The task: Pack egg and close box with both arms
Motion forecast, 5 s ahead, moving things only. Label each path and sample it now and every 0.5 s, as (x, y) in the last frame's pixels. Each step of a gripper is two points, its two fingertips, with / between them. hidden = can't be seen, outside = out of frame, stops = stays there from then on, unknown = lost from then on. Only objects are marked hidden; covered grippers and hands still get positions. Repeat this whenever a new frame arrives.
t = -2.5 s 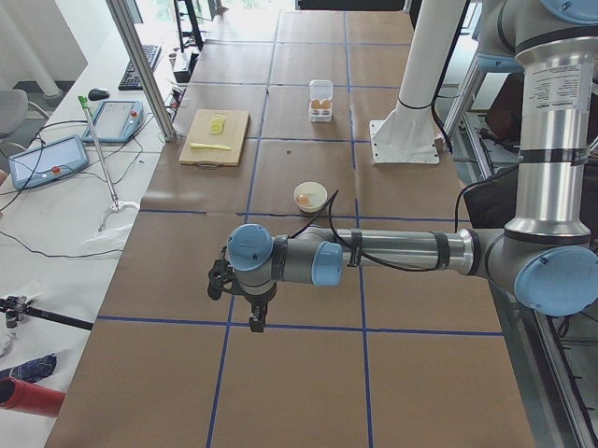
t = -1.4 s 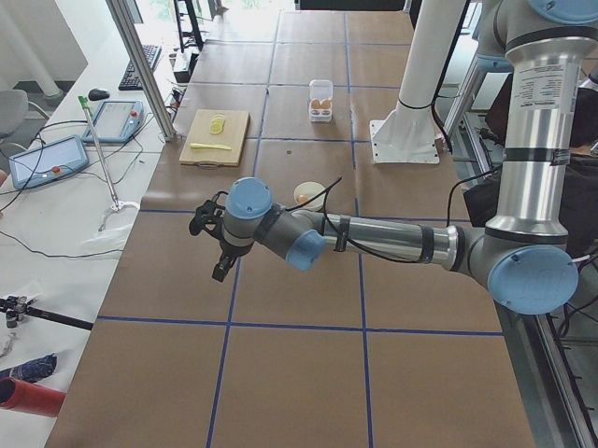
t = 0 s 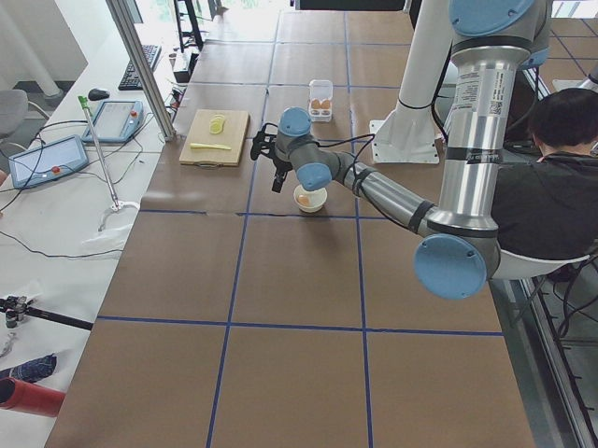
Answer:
robot's left gripper: (284, 191)/(290, 169) (309, 197)/(308, 177) (309, 193)/(308, 177) (307, 195)/(306, 179) (308, 204)/(307, 188) (308, 206)/(307, 190) (307, 208)/(307, 193) stops

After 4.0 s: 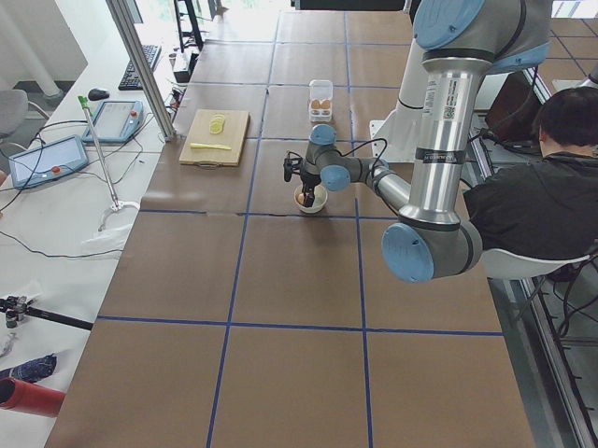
brown egg: (302, 199) (302, 198) (302, 197) (302, 193) (304, 178) (306, 163) (308, 141) (311, 114) (313, 104) stops
robot's left gripper: (305, 208)/(305, 193) (305, 207)/(304, 194) (304, 207)/(304, 195) (305, 206)/(304, 193) (310, 200)/(309, 187) (312, 181)/(311, 168) (306, 140)/(306, 126) (312, 115)/(312, 100) (318, 109)/(317, 95) stops

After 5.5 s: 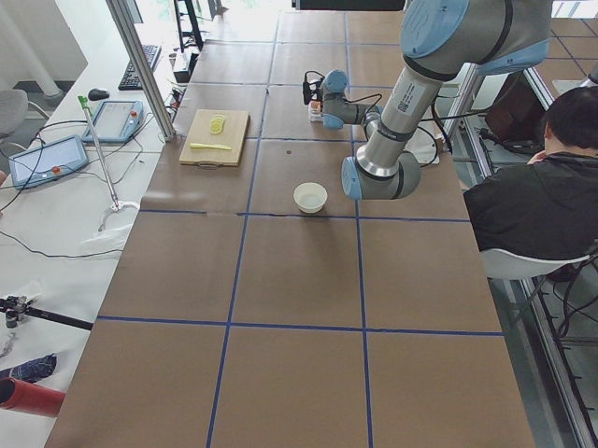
robot's left gripper: (321, 111)/(320, 91) (315, 104)/(314, 84) (304, 106)/(305, 84) (288, 115)/(290, 94) (267, 118)/(271, 98) (258, 125)/(264, 105) (255, 132)/(261, 112) (250, 137)/(257, 117) (248, 151)/(256, 131) (236, 186)/(247, 166) (217, 225)/(232, 204)
robot's right gripper: (295, 8)/(294, 3) (294, 8)/(294, 3) (287, 20)/(288, 15) (288, 41)/(290, 39) (304, 61)/(305, 61) (316, 74)/(316, 74) (321, 86)/(321, 86) (318, 101)/(318, 101) (314, 103)/(313, 102) (297, 89)/(298, 85) (283, 63)/(282, 53)

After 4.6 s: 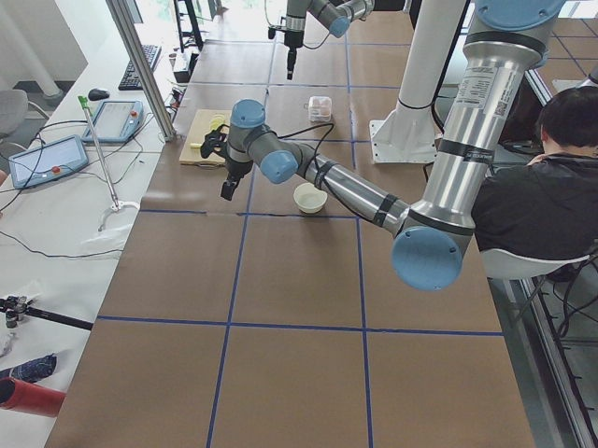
robot's left gripper: (230, 197)/(242, 176) (213, 234)/(229, 213) (207, 263)/(227, 241) (226, 303)/(248, 277) (232, 332)/(252, 304) (242, 330)/(252, 298) (248, 323)/(252, 290) stops
robot's right gripper: (291, 82)/(293, 76) (283, 53)/(280, 43) (292, 20)/(287, 12) (298, 11)/(295, 4) (295, 10)/(293, 2) (299, 6)/outside stops

